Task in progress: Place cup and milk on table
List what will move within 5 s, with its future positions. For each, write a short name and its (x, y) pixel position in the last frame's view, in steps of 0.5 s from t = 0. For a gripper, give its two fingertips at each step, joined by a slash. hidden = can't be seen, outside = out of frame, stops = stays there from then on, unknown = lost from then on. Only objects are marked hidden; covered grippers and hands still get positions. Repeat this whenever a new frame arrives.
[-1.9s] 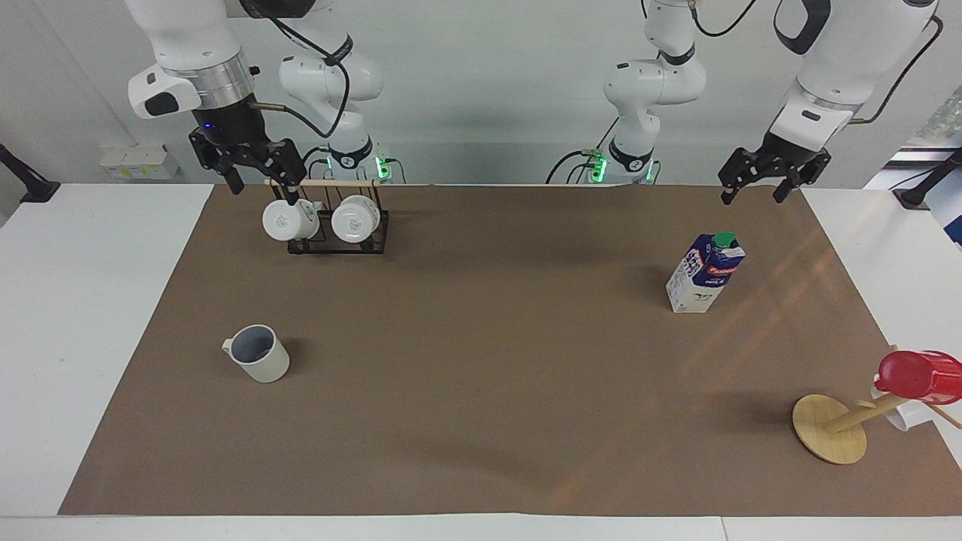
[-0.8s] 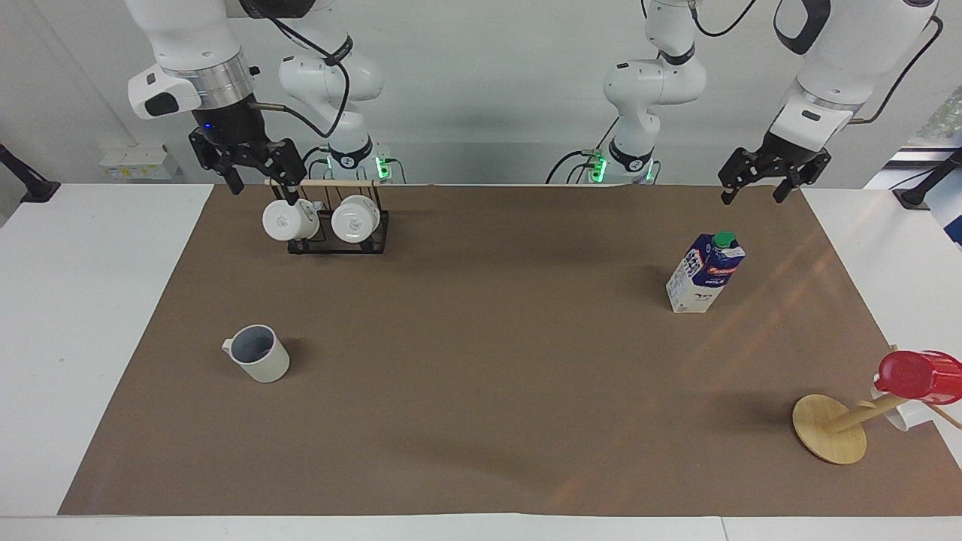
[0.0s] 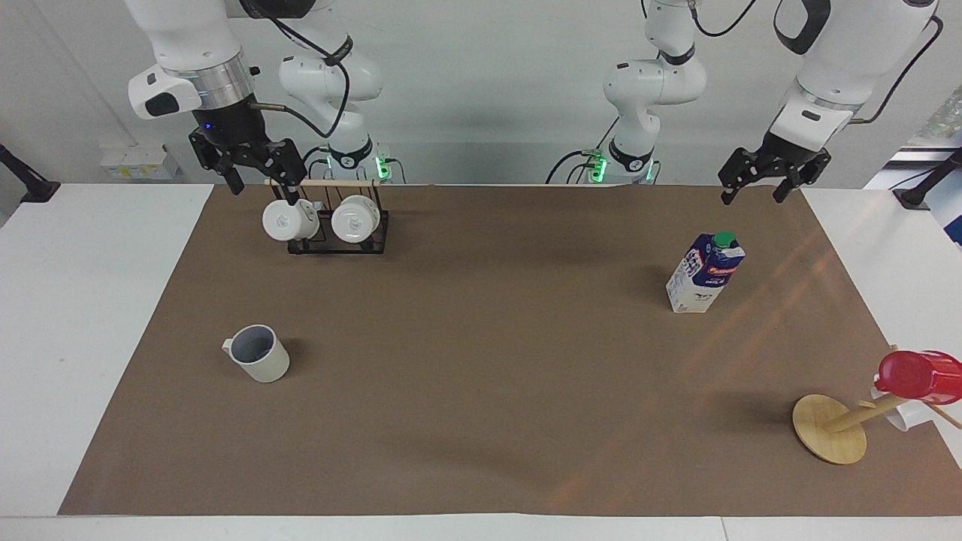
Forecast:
robot's right gripper: (241, 191)/(292, 202) (240, 192)/(292, 202) (232, 193)/(285, 201) (218, 198)/(271, 207) (206, 250)/(259, 256) (229, 307)/(278, 309) (245, 340)/(289, 341) (255, 356)/(290, 357) (272, 359)/(275, 359) (267, 356)/(269, 356) (295, 329)/(297, 329)

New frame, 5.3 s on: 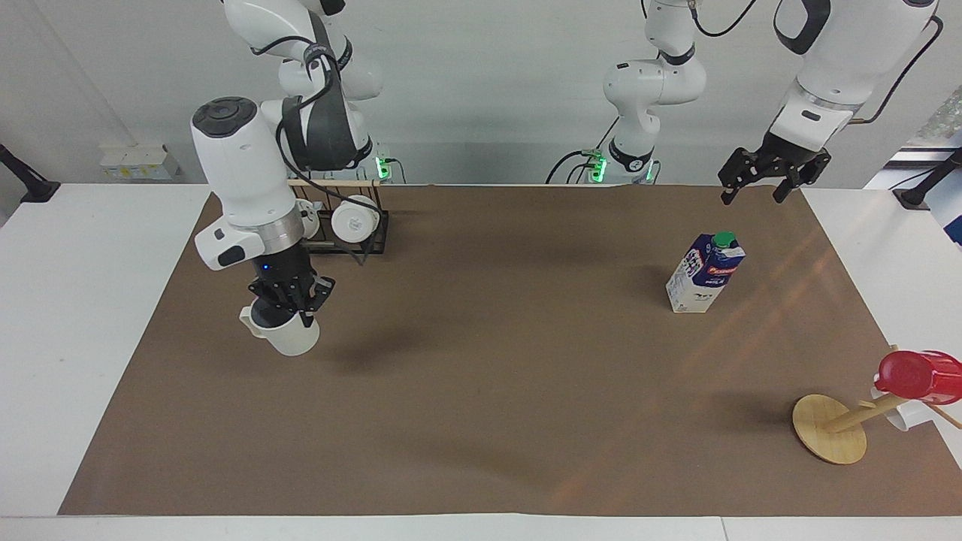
white mug: (284, 328) (346, 307) (454, 277) (498, 266) (511, 276) (517, 281) stops
robot's right gripper: (316, 316)/(319, 316) (424, 286)/(427, 287) (499, 269)/(502, 270) (528, 275)/(531, 275) (536, 286)/(538, 286) (526, 287)/(542, 289) (505, 278)/(548, 286) (428, 254)/(475, 269) (311, 241)/(359, 256) (233, 216)/(278, 232) (224, 185)/(274, 199)

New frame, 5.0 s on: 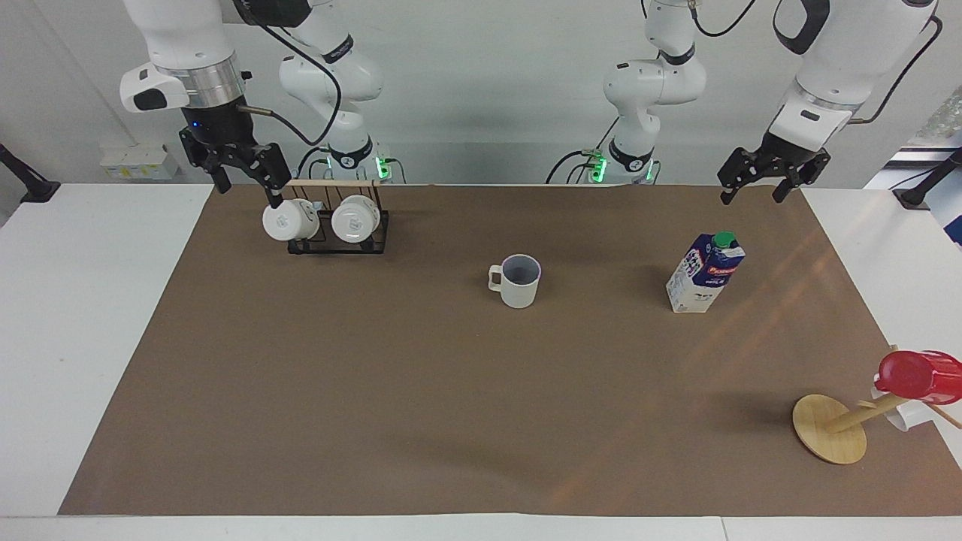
blue and white milk carton: (703, 274) (703, 274) (703, 274) (703, 274) (704, 274) (701, 273) (653, 271) (605, 274) (592, 277) stops
robot's left gripper: (728, 201)/(776, 198) (711, 228)/(757, 227) (701, 245)/(745, 245) (707, 251)/(727, 251) (708, 251)/(726, 251) (709, 248)/(728, 248) (654, 243)/(673, 242) (603, 250)/(621, 249) (591, 253)/(609, 252) (585, 257)/(603, 256) (573, 254)/(607, 252)

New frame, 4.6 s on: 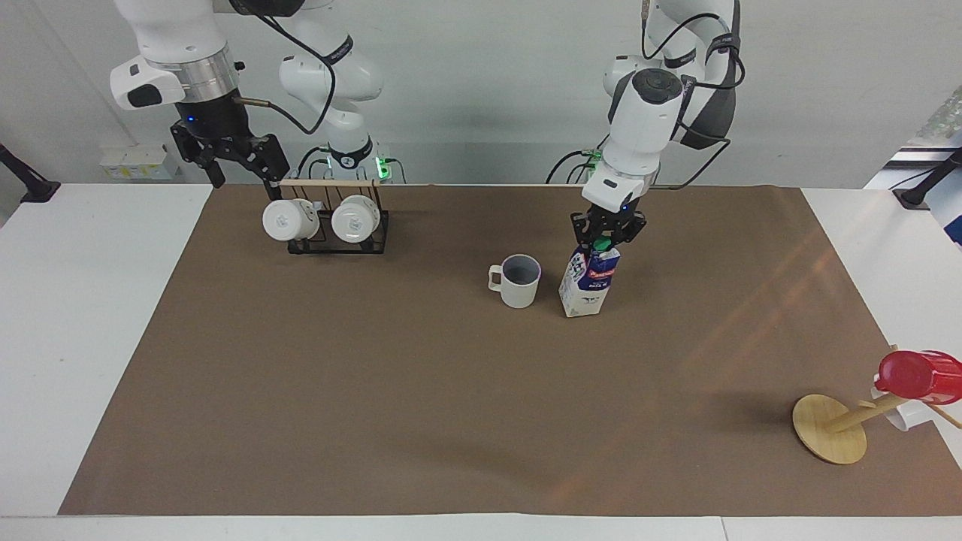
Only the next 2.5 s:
robot's left gripper: (584, 257)/(603, 256) (570, 250)/(611, 247) (586, 210)/(631, 207) (654, 178)/(702, 177) (694, 166)/(744, 166) (701, 165)/(751, 165)

